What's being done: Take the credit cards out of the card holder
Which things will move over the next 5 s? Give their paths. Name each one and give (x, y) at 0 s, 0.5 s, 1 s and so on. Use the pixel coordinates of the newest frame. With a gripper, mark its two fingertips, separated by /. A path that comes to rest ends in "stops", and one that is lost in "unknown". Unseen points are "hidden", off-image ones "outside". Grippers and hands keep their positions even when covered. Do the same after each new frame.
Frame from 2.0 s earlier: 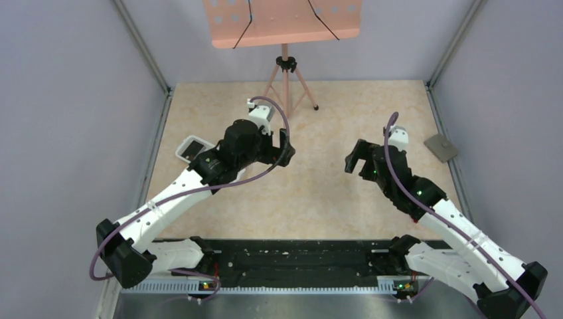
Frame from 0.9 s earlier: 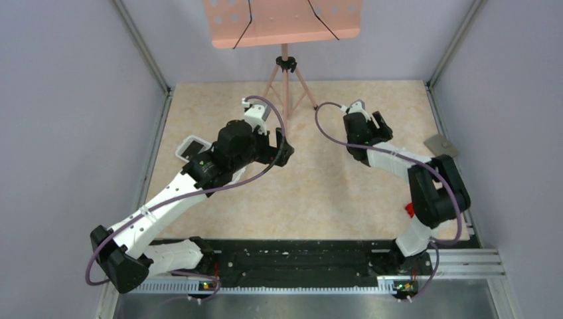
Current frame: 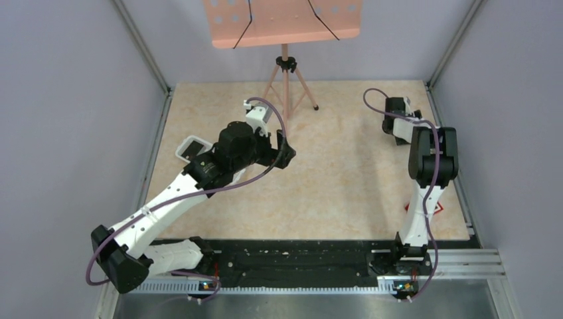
grey card holder: hidden hidden hidden hidden (350, 170) (311, 201) (311, 200) (311, 199) stops
robot's left gripper: (271, 146)/(294, 152) (273, 147)/(296, 153) (274, 148)/(296, 154) (272, 146)/(295, 152) (266, 143)/(290, 148) (257, 142)/(283, 145) (257, 174)/(278, 177) (271, 194)/(290, 195) (283, 195)/(300, 195) (291, 198)/(304, 199) (305, 209)/(310, 209)
robot's right gripper: (412, 142)/(427, 137) (420, 140)/(430, 138) (426, 142)/(426, 142) (395, 148)/(395, 148) (338, 177)/(338, 177) (305, 211)/(305, 211) (303, 202)/(313, 197) (320, 193)/(334, 190) (323, 203)/(333, 205) (319, 202)/(326, 203) (314, 200)/(321, 200)

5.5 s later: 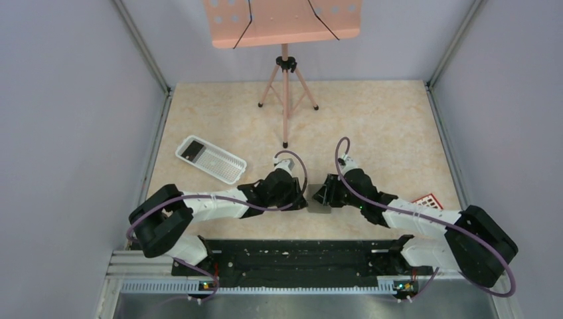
robot's left gripper: (301, 204)/(307, 204) (301, 205)/(307, 204) (307, 205)/(310, 205) (309, 204)/(311, 204) (303, 198)/(311, 198) (306, 195)/(308, 195) (307, 201)/(308, 201) (308, 203)/(309, 203) (307, 198)/(315, 198) (316, 193)/(325, 193) (317, 196)/(324, 196)
robot's right gripper: (313, 196)/(320, 197) (312, 196)/(318, 197) (312, 198)/(315, 199) (309, 198)/(309, 198) (324, 185)/(331, 187) (326, 201)/(335, 203) (323, 198)/(332, 201) (322, 200)/(324, 201) (326, 199)/(326, 199) stops

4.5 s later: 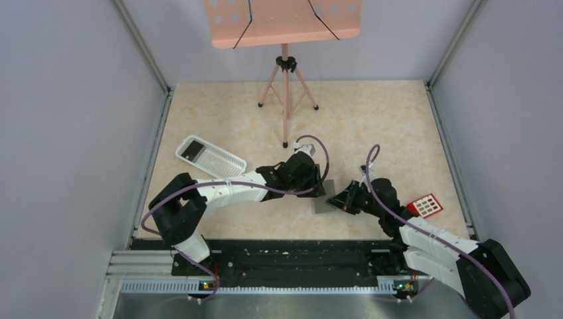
robot's left gripper: (316, 193)/(325, 193) (317, 196)/(324, 196) (320, 198)/(320, 198) (307, 204)/(307, 204) (302, 207)/(302, 207) (302, 207)/(302, 207) (302, 207)/(302, 207) (302, 206)/(302, 206) (298, 207)/(298, 207) (293, 208)/(293, 208) (287, 209)/(287, 209)
robot's right gripper: (328, 201)/(328, 201) (328, 202)/(328, 202) (329, 203)/(330, 203) (329, 202)/(335, 203) (324, 201)/(338, 202) (314, 208)/(336, 205) (309, 209)/(332, 204) (311, 208)/(333, 203) (315, 201)/(338, 198) (337, 196)/(358, 197) (341, 202)/(357, 202)

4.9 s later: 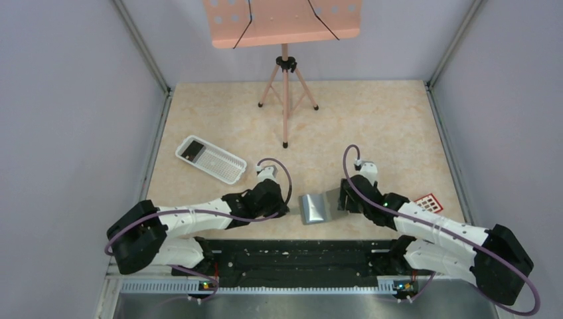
grey card holder: (323, 206) (311, 208) (313, 207) (315, 207) (317, 206) (321, 206) stops
robot's left gripper: (288, 209)/(288, 209) (291, 208)/(291, 208) (295, 204)/(295, 204) (297, 202)/(297, 202) (296, 203)/(296, 203) (295, 203)/(295, 203) (292, 204)/(292, 204) (292, 204)/(292, 204) (295, 205)/(295, 205) (298, 202)/(298, 202) (298, 202)/(298, 202)
robot's right gripper: (340, 200)/(357, 201) (325, 188)/(336, 188) (301, 200)/(310, 199) (308, 198)/(317, 198) (311, 204)/(323, 204) (313, 207)/(323, 207) (329, 207)/(340, 207) (325, 197)/(335, 197) (307, 198)/(313, 198) (306, 201)/(313, 201) (310, 203)/(316, 203)

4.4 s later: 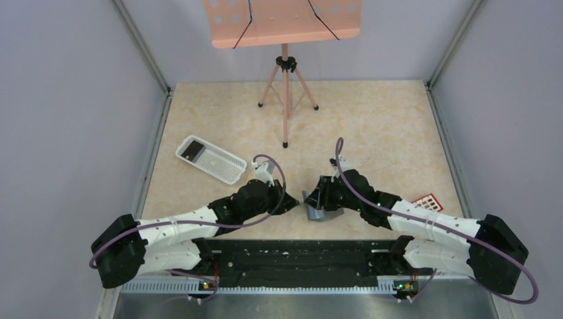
robot's right gripper: (305, 200)/(312, 200) (309, 203)/(316, 202) (314, 204)/(321, 204) (311, 204)/(320, 204) (310, 205)/(321, 204) (317, 206)/(327, 205) (335, 205)/(345, 205) (320, 193)/(326, 193) (310, 203)/(321, 202) (310, 206)/(320, 205) (315, 205)/(323, 205)

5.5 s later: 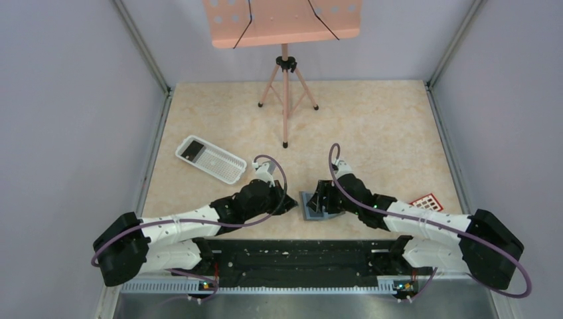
robot's left gripper: (296, 203)/(296, 203) (296, 203)/(296, 203) (296, 203)/(296, 203) (296, 202)/(296, 202) (297, 202)/(297, 202) (297, 202)/(297, 202) (290, 202)/(290, 202) (281, 197)/(289, 196) (295, 201)/(300, 201) (298, 201)/(303, 201) (302, 206)/(307, 206)
robot's right gripper: (308, 204)/(320, 202) (307, 209)/(319, 208) (311, 207)/(321, 207) (318, 207)/(330, 206) (324, 205)/(336, 204) (332, 204)/(344, 203) (336, 205)/(348, 205) (322, 195)/(326, 195) (314, 199)/(317, 198) (317, 201)/(320, 201) (328, 208)/(331, 208)

